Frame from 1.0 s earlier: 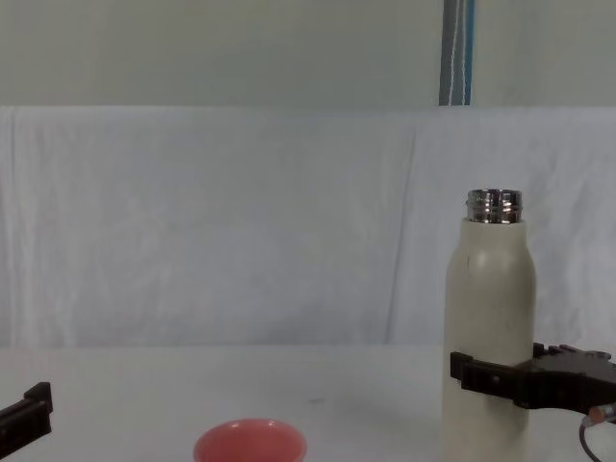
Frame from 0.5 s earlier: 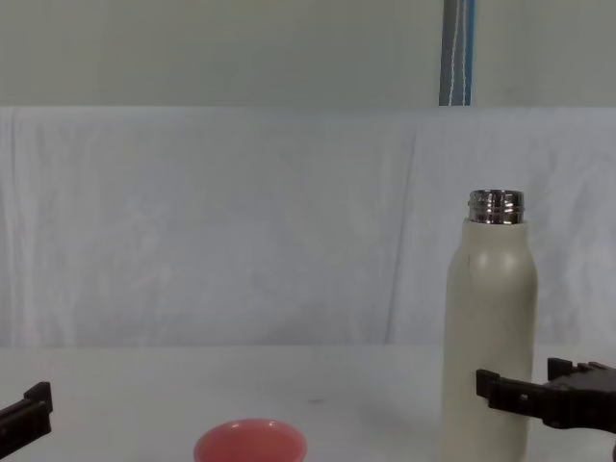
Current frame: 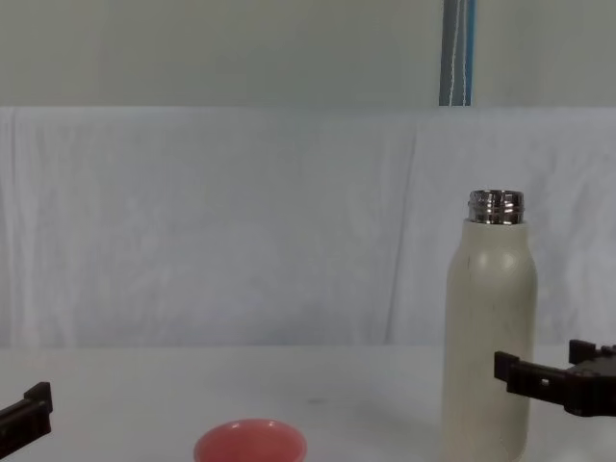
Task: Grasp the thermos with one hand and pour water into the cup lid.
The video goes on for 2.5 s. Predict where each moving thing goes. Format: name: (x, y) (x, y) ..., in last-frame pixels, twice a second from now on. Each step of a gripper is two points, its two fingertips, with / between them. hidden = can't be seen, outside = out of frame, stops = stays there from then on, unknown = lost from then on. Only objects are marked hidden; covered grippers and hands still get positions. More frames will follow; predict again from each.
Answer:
right gripper: (500, 365)/(577, 351) (510, 368)/(591, 352) (482, 391)/(563, 369) (462, 405)/(543, 380) (458, 406)/(537, 381) (458, 405)/(537, 381)

